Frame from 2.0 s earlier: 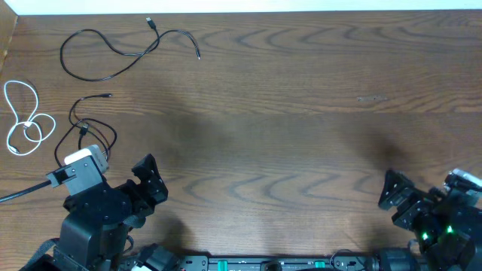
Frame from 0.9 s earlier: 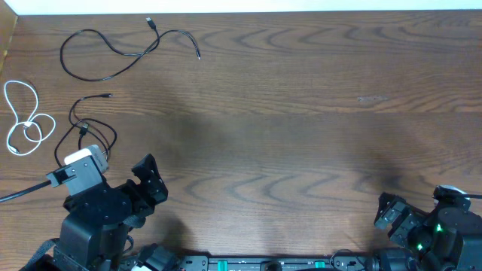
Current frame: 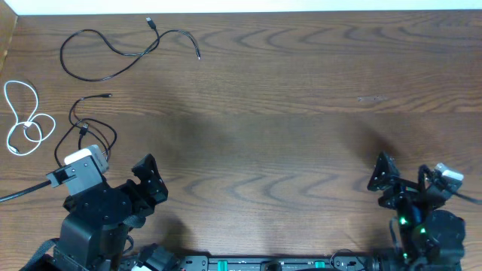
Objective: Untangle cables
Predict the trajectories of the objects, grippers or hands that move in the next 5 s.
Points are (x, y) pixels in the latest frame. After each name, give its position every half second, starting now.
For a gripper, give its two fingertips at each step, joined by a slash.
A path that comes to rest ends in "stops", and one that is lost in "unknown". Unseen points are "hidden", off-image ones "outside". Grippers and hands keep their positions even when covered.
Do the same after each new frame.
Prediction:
robot's left gripper: (105, 176)/(151, 158) (105, 176)/(151, 158) (105, 176)/(151, 158) (105, 176)/(151, 158) (105, 176)/(151, 158) (105, 176)/(151, 158) (105, 176)/(151, 158) (105, 176)/(151, 158) (105, 177)/(151, 159) (103, 184)/(150, 166) (120, 161)/(165, 149)
robot's right gripper: (382, 154)/(420, 166) (379, 143)/(415, 150) (372, 147)/(408, 155) (366, 150)/(409, 152) stops

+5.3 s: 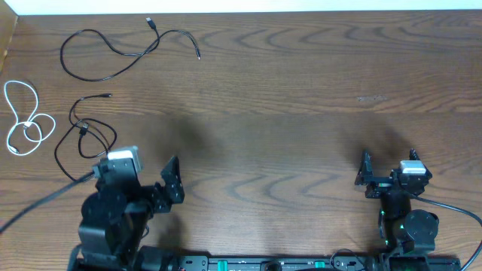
robot's left gripper: (132, 163)/(175, 159) (130, 172)/(173, 170) (135, 165)/(177, 166) (138, 154)/(179, 155) (140, 144)/(181, 146) (142, 143)/(183, 146) (148, 151)/(187, 154) stops

